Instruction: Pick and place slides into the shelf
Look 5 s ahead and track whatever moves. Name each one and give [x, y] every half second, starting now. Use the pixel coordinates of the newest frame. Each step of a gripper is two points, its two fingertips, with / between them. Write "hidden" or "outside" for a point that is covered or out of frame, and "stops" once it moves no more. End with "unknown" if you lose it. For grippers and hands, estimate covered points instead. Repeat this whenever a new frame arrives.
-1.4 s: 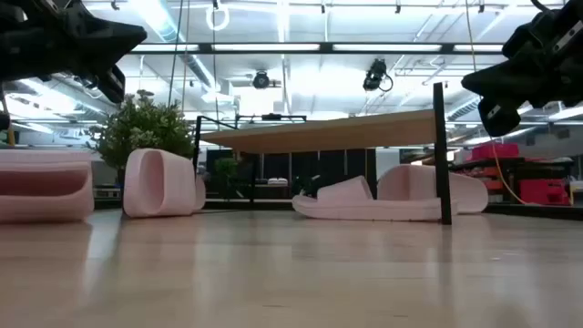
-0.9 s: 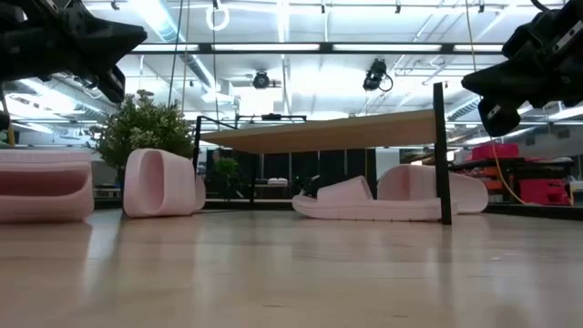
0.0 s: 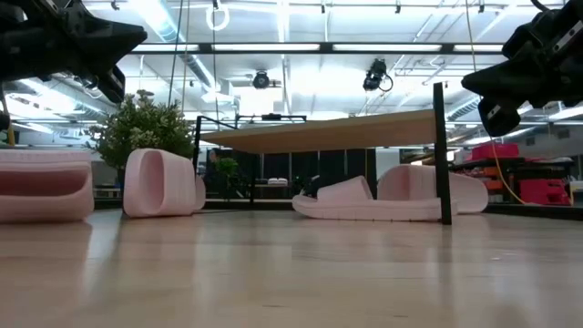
robot's left gripper: [146, 36]/[144, 32] [146, 36]/[144, 32] [146, 35]/[144, 33] [146, 36]/[144, 33] [146, 36]/[144, 32] [146, 36]/[144, 33] [146, 36]/[144, 33] [146, 36]/[144, 32] [146, 36]/[144, 33] [147, 27]/[146, 26] outside
robot's right gripper: [466, 82]/[464, 85] [466, 82]/[464, 85] [466, 82]/[464, 85] [466, 82]/[464, 85] [466, 82]/[464, 85] [466, 82]/[464, 85] [466, 82]/[464, 85] [466, 82]/[464, 85] [466, 82]/[464, 85] [465, 54]/[462, 58] outside

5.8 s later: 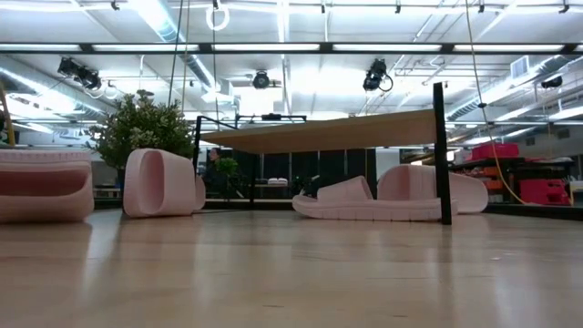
robot's left gripper: outside outside outside outside outside outside outside [196, 1]/outside [154, 45]/[157, 42] [144, 86]/[147, 85] [138, 115]/[159, 112]

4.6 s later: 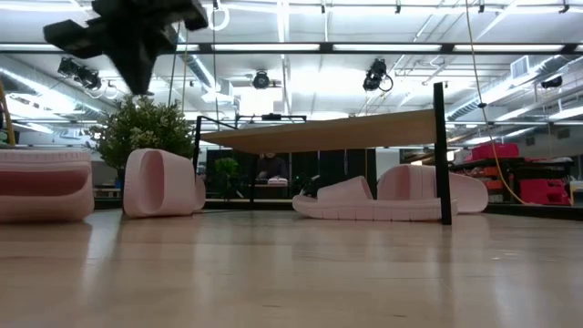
pink slide sandal: [163, 183] [163, 183] [163, 183] [163, 183] [163, 183] [161, 183] [159, 183] [156, 183] [140, 179] [108, 172] [118, 168]
pink slide sandal: [42, 186] [42, 186] [42, 186] [42, 186] [42, 186] [42, 186] [42, 187] [40, 186] [29, 185] [9, 183] [16, 184]
robot's left gripper: [133, 95]/[140, 93] [133, 116]/[157, 113] [114, 127]/[152, 125] [112, 143]/[146, 142] [114, 174]/[148, 170] [117, 189]/[146, 184] [136, 188]/[144, 187] [120, 188]/[127, 187] [100, 187]/[106, 186] [68, 167]/[74, 167] [40, 165]/[47, 164]

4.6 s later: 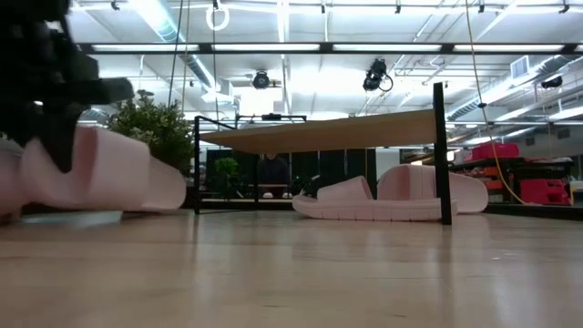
pink slide sandal: [102, 170] [122, 168] [143, 165] [153, 165] [147, 165] [141, 163] [134, 163] [148, 132] [188, 68] [233, 36] [258, 40]
pink slide sandal: [5, 182] [18, 185] [31, 187] [37, 189] [33, 188] [28, 186] [30, 187] stops
robot's left gripper: [55, 168]/[61, 168] [47, 164]/[53, 163] [97, 162]/[103, 162] [113, 166]/[118, 166] [97, 162]/[102, 162] [91, 159]/[96, 160] [92, 162]/[97, 162] [98, 130]/[104, 129] [152, 68]/[157, 64] [197, 45]/[202, 40] [235, 48]/[239, 44]

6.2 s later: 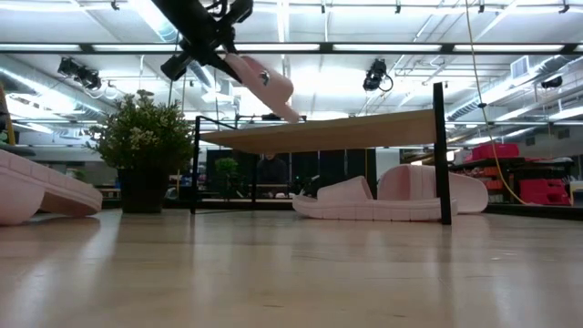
pink slide sandal: [261, 87] [260, 84] [259, 82] [251, 88] [236, 101] [235, 104] [237, 106] [236, 108] [235, 111] [233, 114] [232, 114]
robot's left gripper: [243, 81]/[246, 78] [227, 58]/[230, 56] [229, 54]/[233, 51] [242, 86]/[244, 82] [221, 100]/[223, 96] [221, 103]/[223, 100] [224, 109]/[226, 105] [226, 117]/[229, 112] [222, 122]/[230, 111] [215, 131]/[230, 112] [213, 134]/[231, 112]

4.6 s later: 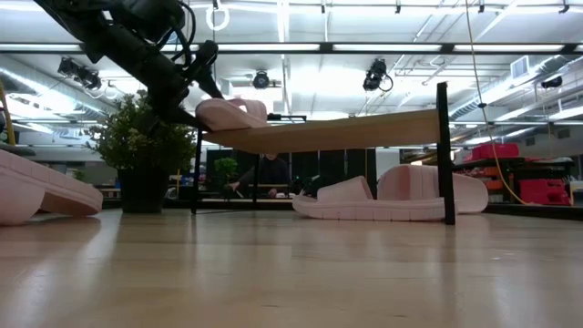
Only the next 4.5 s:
robot's left gripper: [214, 132]/[231, 111] [213, 134]/[230, 112] [216, 131]/[233, 107] [215, 132]/[234, 106] [214, 131]/[234, 104] [217, 108]/[235, 78] [211, 62]/[228, 26] [204, 16]/outside [202, 6]/outside [106, 24]/outside

